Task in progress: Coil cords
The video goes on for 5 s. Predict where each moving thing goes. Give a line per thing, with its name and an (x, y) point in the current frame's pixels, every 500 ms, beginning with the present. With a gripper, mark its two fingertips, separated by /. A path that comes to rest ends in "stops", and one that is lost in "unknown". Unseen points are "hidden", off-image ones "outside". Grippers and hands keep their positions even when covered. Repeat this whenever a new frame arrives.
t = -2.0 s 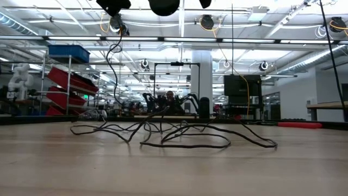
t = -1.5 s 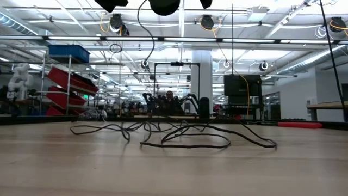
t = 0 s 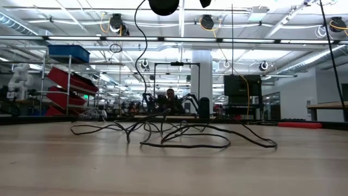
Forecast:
robot's left gripper: outside outside outside outside outside outside outside outside outside (154, 4)/outside (153, 6)/(155, 3)

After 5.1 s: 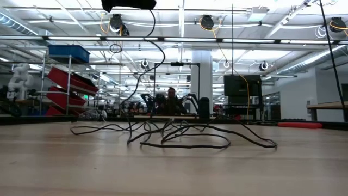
black cord: (134, 98) (132, 99) (132, 99) (132, 99) (131, 99) (129, 99) (125, 99) stops
robot's left gripper: (153, 6)/(154, 4) (151, 10)/(151, 9) (153, 8)/(153, 8) (154, 14)/(154, 14) (159, 6)/(159, 5) outside outside outside outside (145, 3)/(144, 2) outside
robot's right gripper: outside outside outside outside outside outside outside (153, 4)/(153, 4) stops

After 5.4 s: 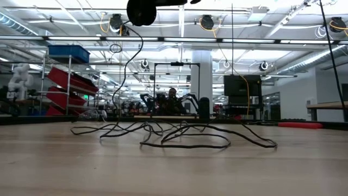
black cord: (122, 100) (123, 100) (125, 100) (129, 99) stops
robot's right gripper: (151, 5)/(151, 5) (150, 4)/(150, 4) outside outside outside outside outside outside outside outside outside

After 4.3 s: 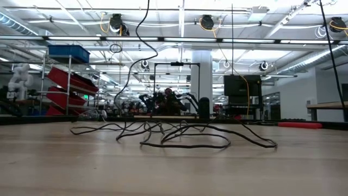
black cord: (130, 98) (131, 98) (131, 98) (132, 98) (132, 98) (130, 97) (128, 97) (127, 97) (125, 97) (123, 97) (122, 97)

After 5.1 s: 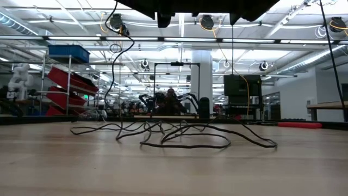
black cord: (122, 97) (131, 97) (145, 98) (152, 99) (150, 99) (148, 100) (153, 99) (152, 99) (145, 98) (136, 99) (130, 100)

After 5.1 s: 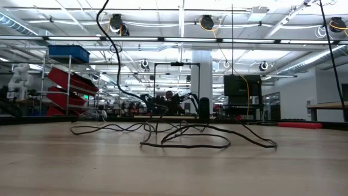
black cord: (129, 100) (129, 101) (131, 101) (137, 100) (141, 100) (136, 100) (115, 98) (123, 100) (128, 100) (154, 99) (148, 98)

